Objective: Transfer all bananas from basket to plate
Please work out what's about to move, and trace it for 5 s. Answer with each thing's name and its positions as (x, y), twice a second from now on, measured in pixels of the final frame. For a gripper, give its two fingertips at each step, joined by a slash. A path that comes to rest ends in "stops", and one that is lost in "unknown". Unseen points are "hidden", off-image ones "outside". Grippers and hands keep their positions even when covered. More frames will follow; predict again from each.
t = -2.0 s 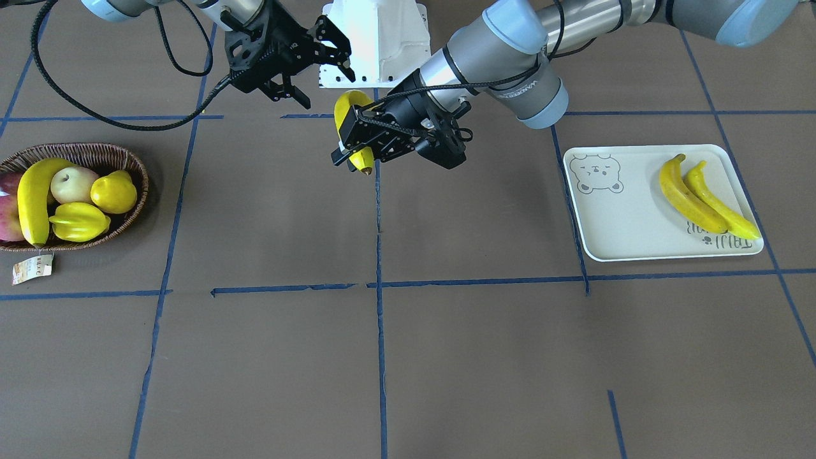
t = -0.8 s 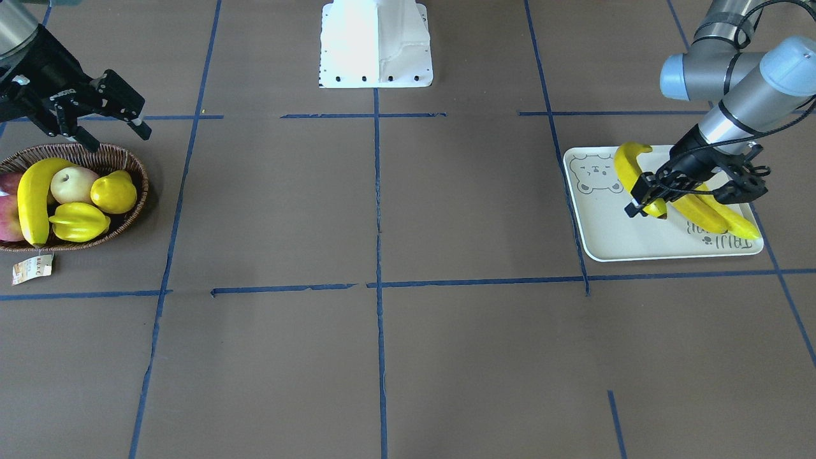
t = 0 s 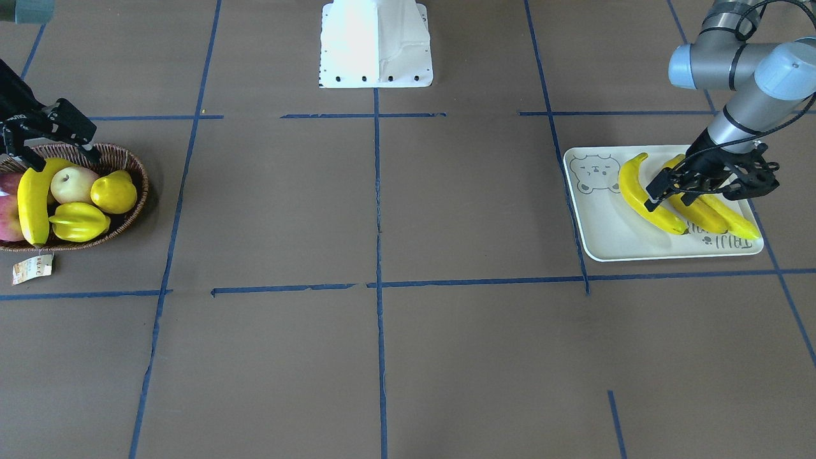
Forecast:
yellow banana: (36, 198) (36, 198) (36, 198) (36, 198) (37, 199) (40, 201) (63, 195) (94, 185) (135, 175) (218, 162) (301, 149)
robot's left gripper: (680, 204)/(648, 208) (669, 185)/(630, 191) (654, 177)/(613, 183) (653, 177)/(611, 183) (653, 176)/(611, 182) (653, 176)/(611, 182) (653, 176)/(611, 182) (647, 176)/(605, 181) (569, 174)/(527, 172) (477, 160)/(436, 148) (417, 164)/(373, 153)
robot's right gripper: (98, 161)/(47, 169) (63, 166)/(9, 171) (38, 173)/outside (48, 173)/outside (56, 169)/(8, 173) (51, 176)/(30, 178) (46, 167)/(26, 170) (34, 148)/(12, 153) (166, 145)/(146, 153) (298, 127)/(280, 136) (346, 113)/(328, 122)

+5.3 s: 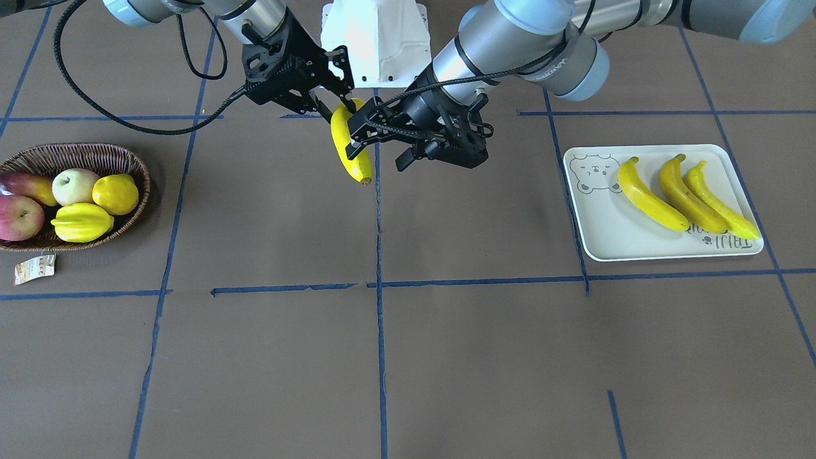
yellow banana: (349, 142) (362, 149) (374, 156) (387, 164) (474, 183) (567, 203) (623, 212) stops
robot's left gripper: (396, 167)/(350, 156) (361, 157)/(326, 148) (350, 157)/(332, 153) (379, 177)/(362, 175) (517, 221)/(500, 225) (613, 226)/(598, 231) (649, 215)/(617, 228) (665, 201)/(622, 211) (788, 200)/(735, 201) outside outside
robot's right gripper: (353, 110)/(334, 120) (356, 109)/(337, 119) (356, 106)/(335, 117) (350, 82)/(305, 107) (305, 82)/(259, 105) (265, 98)/(216, 115) (209, 113)/(157, 125) (109, 138)/(43, 145) outside outside outside

